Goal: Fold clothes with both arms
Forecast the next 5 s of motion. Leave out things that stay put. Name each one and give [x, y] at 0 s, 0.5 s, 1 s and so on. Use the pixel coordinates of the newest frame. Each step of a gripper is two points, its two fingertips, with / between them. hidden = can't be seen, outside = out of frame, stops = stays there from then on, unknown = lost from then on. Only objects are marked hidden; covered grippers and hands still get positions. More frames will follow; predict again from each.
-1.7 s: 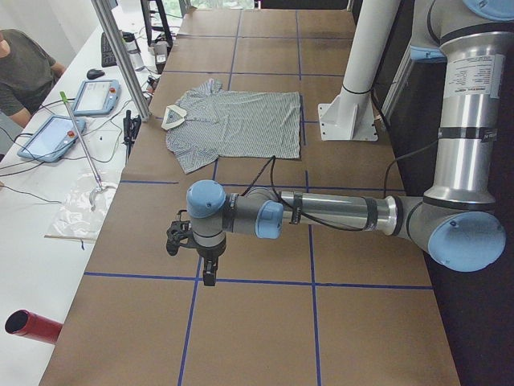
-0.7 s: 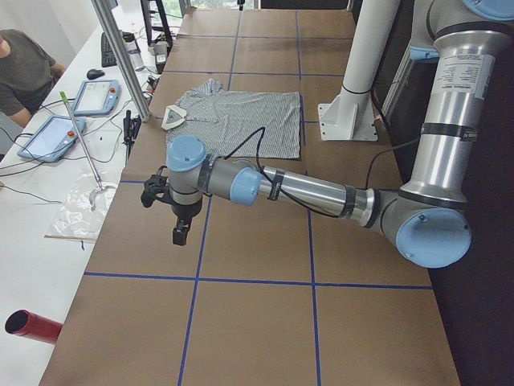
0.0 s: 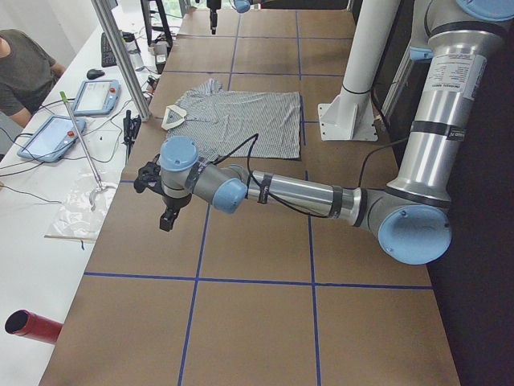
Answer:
robot's left gripper: [170, 227]/[183, 203] [168, 225]/[181, 202] [168, 225]/[181, 202] [168, 225]/[181, 202] [168, 226]/[181, 203] [168, 226]/[181, 203] [168, 225]/[181, 202] [168, 226]/[181, 202] [167, 226]/[180, 202] [166, 223]/[179, 200] [164, 196]/[173, 174]
robot's right gripper: [214, 36]/[213, 32] [211, 68]/[212, 61] [214, 84]/[215, 76] [213, 83]/[214, 75] [211, 85]/[212, 77] [210, 83]/[210, 81] [208, 80]/[208, 80] [209, 83]/[209, 82] [199, 98]/[199, 97] [195, 104]/[195, 97] [202, 95]/[202, 84]

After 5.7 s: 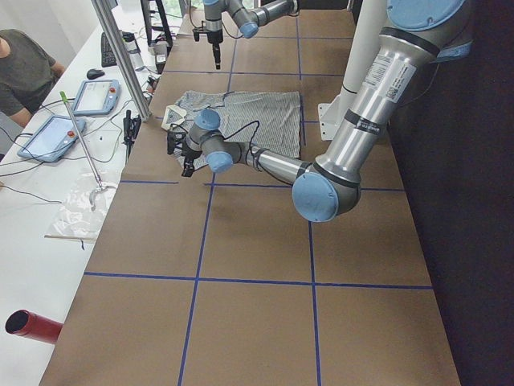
robot's left gripper: [183, 176]/[183, 158] [186, 173]/[185, 157] [185, 175]/[185, 160] [184, 174]/[184, 164] [183, 167]/[183, 167] [185, 148]/[185, 148] [189, 126]/[189, 126] [189, 126]/[188, 124] [195, 124]/[191, 112] [206, 131]/[206, 115] [214, 138]/[217, 121]
robot's right gripper: [218, 71]/[217, 63] [218, 71]/[218, 63] [217, 72]/[217, 65] [218, 73]/[218, 65] [217, 73]/[218, 66] [218, 74]/[218, 66] [218, 75]/[218, 67] [219, 75]/[219, 67] [220, 76]/[220, 68] [239, 83]/[241, 76] [270, 91]/[273, 84]

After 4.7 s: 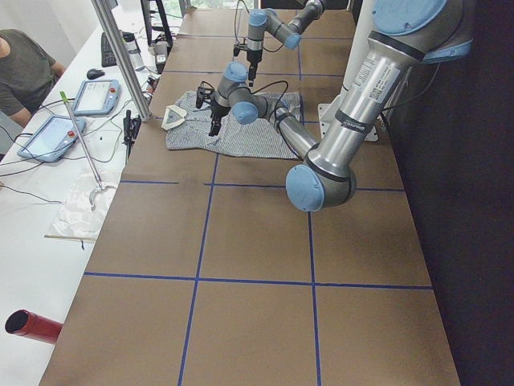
robot's left gripper: [211, 136]/[213, 120] [215, 137]/[218, 121] [216, 136]/[218, 119] [216, 136]/[218, 119] [216, 135]/[218, 119] [216, 135]/[218, 118] [216, 134]/[218, 117] [216, 134]/[218, 117] [217, 134]/[219, 117] [254, 141]/[249, 124] [288, 150]/[279, 136]
robot's right gripper: [252, 88]/[255, 80] [279, 94]/[282, 86] [287, 97]/[289, 88] [292, 99]/[293, 90] [294, 99]/[295, 91] [295, 100]/[296, 92] [296, 99]/[297, 94] [297, 98]/[297, 95] [295, 95]/[295, 95] [292, 94]/[292, 93] [291, 92]/[291, 92]

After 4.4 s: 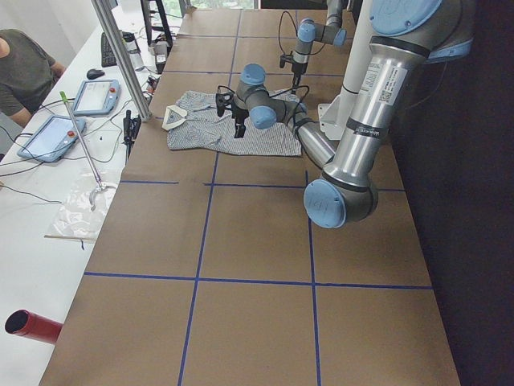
robot's left gripper: [247, 140]/[243, 122] [285, 149]/[277, 135] [300, 154]/[291, 141] [301, 156]/[292, 143] [301, 158]/[292, 146] [300, 159]/[292, 148] [297, 157]/[295, 153] [296, 148]/[296, 148] [305, 129]/[305, 129] [322, 124]/[322, 123] [306, 119]/[306, 118]
robot's right gripper: [292, 94]/[292, 94] [291, 92]/[291, 92] [291, 92]/[291, 92] [291, 92]/[291, 92] [291, 92]/[291, 92] [291, 92]/[291, 92] [291, 92]/[291, 92] [290, 90]/[290, 90] [298, 80]/[298, 80] [310, 70]/[310, 70] [290, 65]/[290, 65]

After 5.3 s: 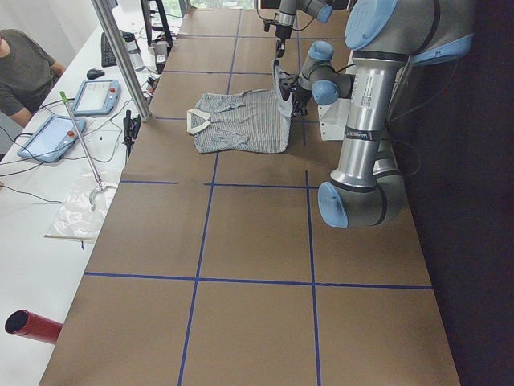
striped polo shirt: [243, 117] [234, 120] [228, 121] stops
robot's left gripper: [284, 118]/[283, 117] [241, 129]/[241, 129] [210, 146]/[210, 146] [198, 152]/[198, 152] [196, 150]/[196, 149] [196, 150]/[196, 150] [196, 148]/[196, 148] [198, 152]/[195, 140] [202, 151]/[197, 135] [207, 146]/[202, 129] [207, 145]/[203, 129]
robot's right gripper: [267, 67]/[267, 67] [233, 74]/[233, 73] [213, 84]/[213, 83] [209, 87]/[209, 87] [206, 86]/[206, 86] [204, 86]/[204, 86] [204, 87]/[204, 87] [206, 90]/[205, 86] [222, 89]/[220, 82] [242, 92]/[242, 85] [247, 95]/[246, 89]

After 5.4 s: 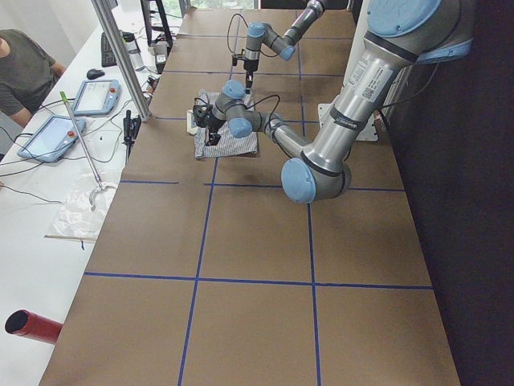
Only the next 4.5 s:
striped polo shirt: [225, 123] [229, 119] [255, 105] [259, 105] [263, 105] [267, 105] [267, 105] [266, 106] [265, 106] [261, 108]
robot's left gripper: [207, 146]/[203, 129] [208, 146]/[204, 129] [208, 144]/[204, 128] [210, 141]/[206, 124] [239, 133]/[234, 117] [279, 135]/[272, 122] [278, 138]/[270, 126] [272, 138]/[267, 129] [268, 134]/[268, 134] [250, 138]/[250, 137]
robot's right gripper: [247, 94]/[247, 93] [255, 89]/[255, 88] [290, 82]/[290, 82] [319, 84]/[318, 83] [299, 78]/[298, 75] [279, 70]/[279, 67] [275, 70]/[276, 67] stops

